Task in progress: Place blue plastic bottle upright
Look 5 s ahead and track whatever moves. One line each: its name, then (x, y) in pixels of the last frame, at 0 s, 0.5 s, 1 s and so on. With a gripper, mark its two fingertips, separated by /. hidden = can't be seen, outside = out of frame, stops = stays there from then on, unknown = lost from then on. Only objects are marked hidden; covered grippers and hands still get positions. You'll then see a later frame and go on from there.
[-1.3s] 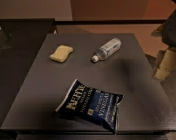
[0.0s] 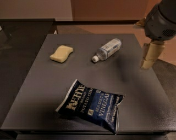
clear plastic bottle with blue label: (107, 50) (107, 50) (107, 50) (107, 50) (107, 50) (107, 50) (107, 50) (108, 49) (107, 47) (106, 43) (104, 37)
robot gripper: (144, 69)/(134, 26) (136, 64)/(121, 27) (128, 59)/(108, 27) (125, 58)/(102, 31) (122, 57)/(97, 35) (118, 59)/(95, 40) (114, 58)/(97, 46) (112, 55)/(100, 46) (111, 52)/(101, 44) (110, 48)/(101, 39) (106, 44)/(100, 33)

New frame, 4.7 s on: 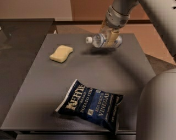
clear plastic bottle with blue label: (105, 40) (104, 37) (105, 37) (105, 36) (106, 36) (106, 37) (106, 39) (107, 39) (109, 40) (110, 41) (111, 43)
robot gripper: (108, 46)/(101, 36) (105, 43)/(101, 33) (104, 42)/(101, 31) (104, 42)/(103, 31) (104, 41)/(104, 31) (104, 42)/(106, 32) (105, 43)/(106, 34) (106, 44)/(107, 35) (107, 45)/(109, 36) (110, 49)/(111, 34) (113, 54)/(112, 33)

